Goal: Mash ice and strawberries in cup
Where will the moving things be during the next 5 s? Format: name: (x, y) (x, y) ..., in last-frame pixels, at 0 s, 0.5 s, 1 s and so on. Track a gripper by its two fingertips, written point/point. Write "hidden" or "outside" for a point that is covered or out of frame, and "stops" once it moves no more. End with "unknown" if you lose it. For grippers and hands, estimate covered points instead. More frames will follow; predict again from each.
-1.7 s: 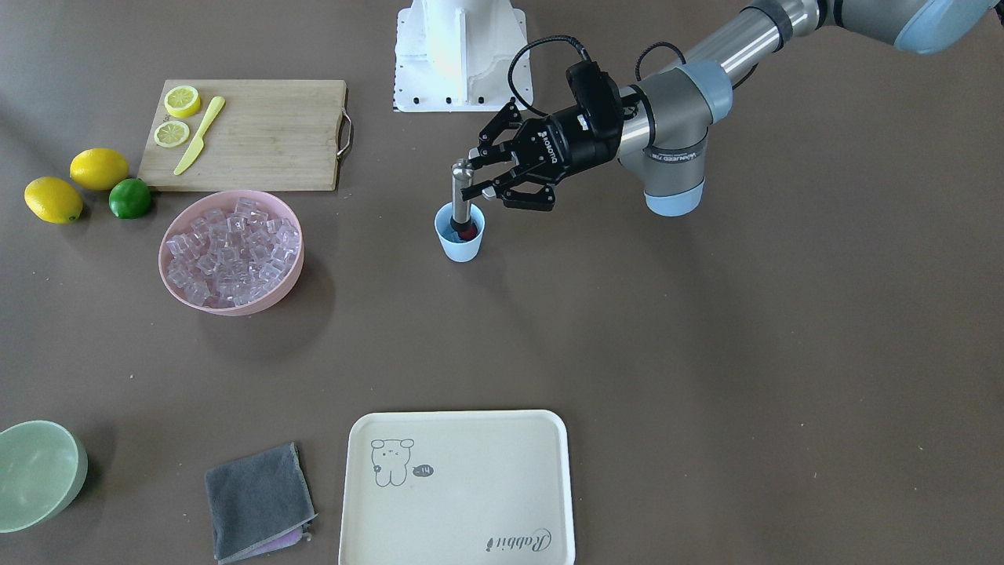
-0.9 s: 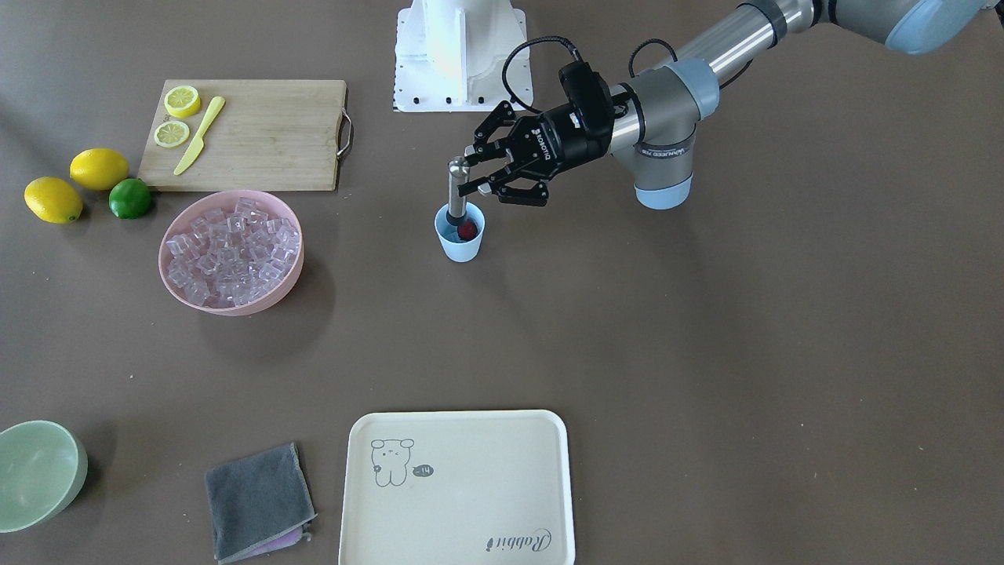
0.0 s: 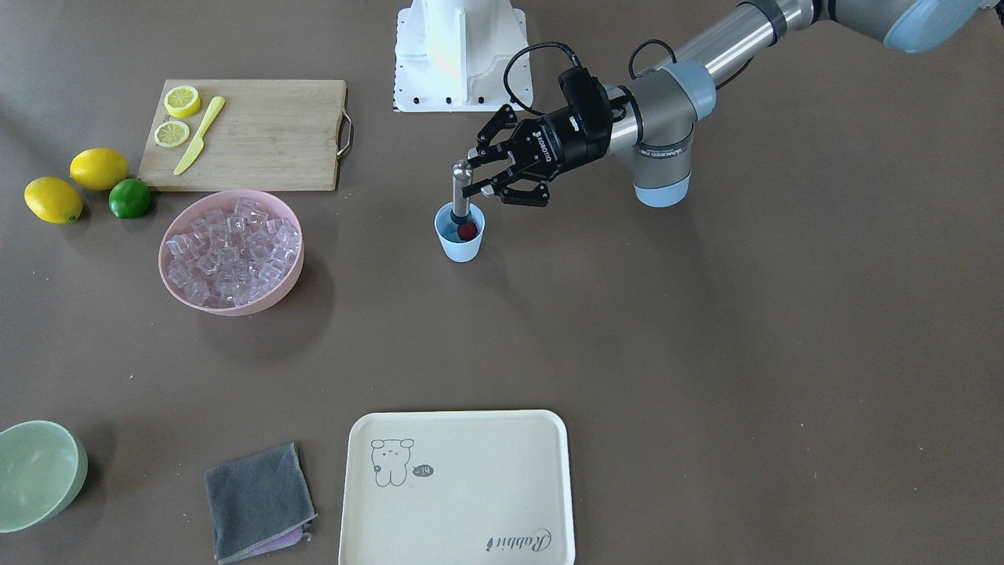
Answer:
steel muddler with black tip: (461, 196) (462, 199) (463, 202) (457, 200) (457, 201) (457, 204) (457, 207) (461, 213) (459, 212) (474, 216) (496, 222)
robot's left gripper: (457, 193)/(450, 175) (458, 196)/(450, 177) (459, 199)/(451, 181) (453, 197)/(446, 179) (448, 196)/(440, 178) (452, 204)/(444, 186) (453, 205)/(445, 186) (457, 212)/(449, 194) (455, 215)/(447, 198) (446, 197)/(438, 179) (452, 195)/(442, 175)

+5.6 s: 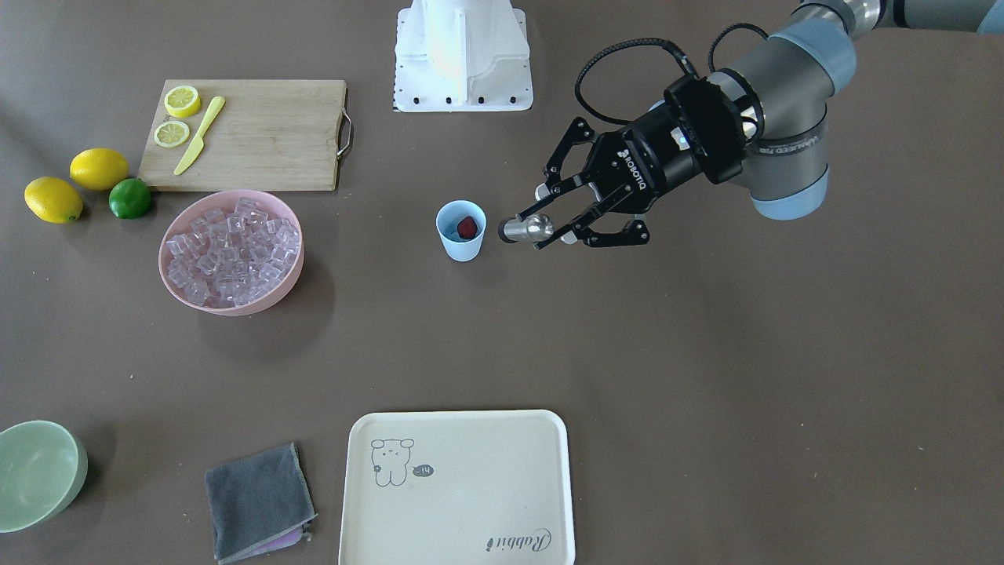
steel muddler with black tip: (521, 229) (704, 275) (886, 320) (967, 293) (995, 276) (993, 265) (980, 261) (965, 262) (951, 264) stops
robot's left gripper: (523, 248)/(509, 225) (684, 330)/(668, 312) (907, 360)/(892, 351) outside/(992, 329) outside outside (988, 291)/(972, 288) (976, 292)/(960, 289) (1002, 298)/(957, 292) outside/(994, 293) outside

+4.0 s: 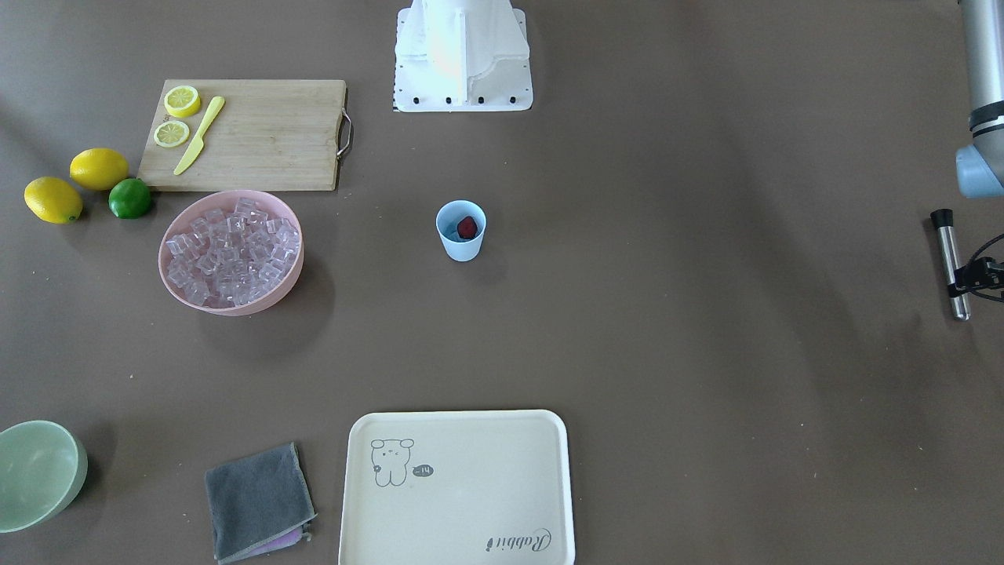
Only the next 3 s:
robot's left gripper: (1002, 298)/(957, 292) outside/(994, 293) outside outside outside outside outside

